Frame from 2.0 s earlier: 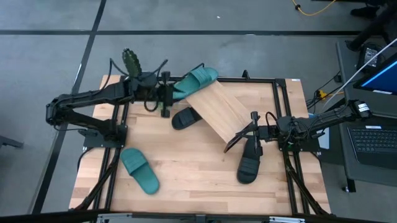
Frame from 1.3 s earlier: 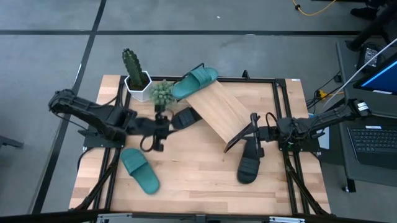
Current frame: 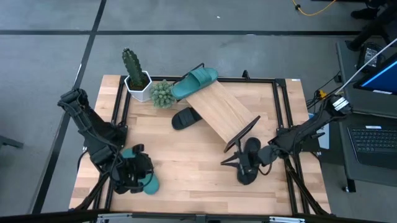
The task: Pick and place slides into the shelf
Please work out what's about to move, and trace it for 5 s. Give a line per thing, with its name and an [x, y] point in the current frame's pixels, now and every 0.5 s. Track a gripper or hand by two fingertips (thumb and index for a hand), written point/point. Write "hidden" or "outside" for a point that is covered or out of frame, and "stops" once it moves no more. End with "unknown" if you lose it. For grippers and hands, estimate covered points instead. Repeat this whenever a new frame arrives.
robot's left gripper: [154, 169]/[154, 172] [146, 175]/[146, 177] [141, 174]/[141, 175] [140, 170]/[141, 172] [140, 170]/[141, 171] [139, 165]/[141, 171] [136, 163]/[139, 169] [139, 166]/[141, 173] [140, 169]/[142, 175] [136, 174]/[140, 181] [138, 173]/[142, 179]

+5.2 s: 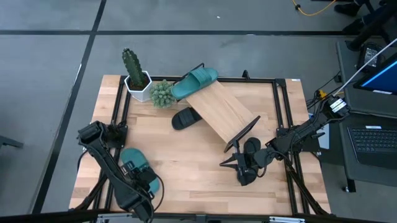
green slide sandal: [140, 171] [140, 171] [140, 171] [140, 171] [140, 171] [140, 171] [140, 171] [140, 171] [140, 172] [143, 172] [150, 172]
robot's left gripper: [139, 173]/[143, 180] [140, 173]/[144, 179] [134, 168]/[139, 174] [134, 167]/[138, 173] [136, 166]/[140, 172] [135, 166]/[140, 171] [133, 165]/[137, 170] [134, 165]/[138, 170] [134, 166]/[138, 171] [137, 168]/[137, 168] [138, 166]/[138, 166]

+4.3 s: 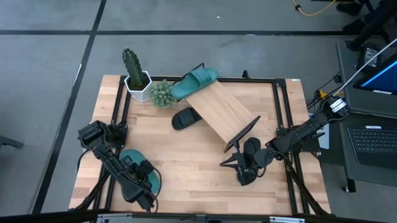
green slide sandal: [140, 172] [147, 172] [154, 172] [166, 164] [181, 150] [188, 135] [201, 127] [208, 121] [210, 114] [211, 107] [210, 100]
robot's left gripper: [136, 167]/[138, 169] [137, 168]/[137, 168] [148, 164]/[149, 164] [163, 156]/[163, 156] [179, 143]/[179, 143] [184, 127]/[184, 127] [202, 119]/[202, 119] [210, 110]/[210, 110] [215, 102]/[215, 102] [216, 98]/[216, 98] [213, 90]/[213, 90]
robot's right gripper: [220, 166]/[220, 165] [220, 166]/[220, 165] [221, 166]/[220, 165] [221, 166]/[221, 165] [221, 166]/[221, 165] [221, 165]/[221, 165] [221, 164]/[221, 163] [231, 151]/[231, 151] [235, 145]/[235, 144] [235, 142]/[235, 141] [235, 141]/[235, 140]

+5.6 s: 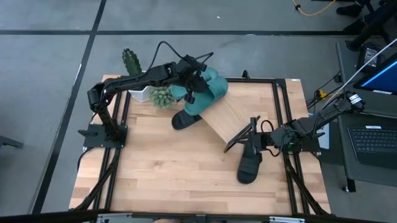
human hand: outside [174, 222]/[169, 219] [180, 221]/[171, 217] [185, 220]/[173, 216] [184, 219]/[176, 215] [183, 217]/[181, 212] [184, 219]/[182, 214] [185, 222]/[182, 219] [183, 222]/[181, 219] outside outside
robot's left gripper: [209, 86]/[209, 86] [207, 86]/[207, 86] [208, 88]/[208, 88] [209, 86]/[209, 86] [209, 85]/[208, 86] [206, 81]/[205, 84] [207, 81]/[205, 86] [208, 83]/[206, 88] [204, 84]/[202, 89] [205, 83]/[203, 89] [209, 91]/[207, 96]

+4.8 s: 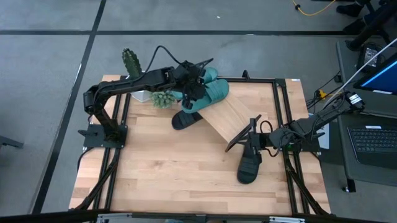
robot's left gripper: [208, 88]/[206, 94] [212, 97]/[212, 98] [213, 107]/[213, 107] [213, 102]/[213, 102] [214, 107]/[214, 107] [191, 103]/[191, 103] [186, 99]/[186, 99] stops
robot's right gripper: [235, 142]/[235, 141] [234, 142]/[234, 141] [234, 142]/[234, 141] [234, 141]/[234, 141] [234, 139]/[234, 138] [233, 125]/[233, 125] [230, 112]/[230, 112] [225, 108]/[225, 108] [223, 101]/[223, 101] stops

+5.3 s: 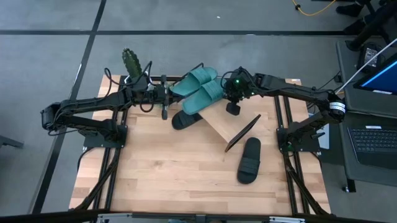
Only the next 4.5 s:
robot's left gripper: [185, 97]/[185, 97] [185, 97]/[185, 97] [184, 102]/[184, 102] [183, 120]/[183, 120] [179, 125]/[179, 125] [177, 125]/[177, 125] [178, 127]/[178, 127] [181, 127]/[181, 127] [181, 129]/[181, 129] [180, 125]/[180, 125]
robot's right gripper: [225, 99]/[225, 98] [223, 104]/[223, 104] [224, 114]/[224, 114] [224, 132]/[224, 132] [224, 134]/[224, 134] [223, 138]/[223, 138] [220, 140]/[220, 139] stops

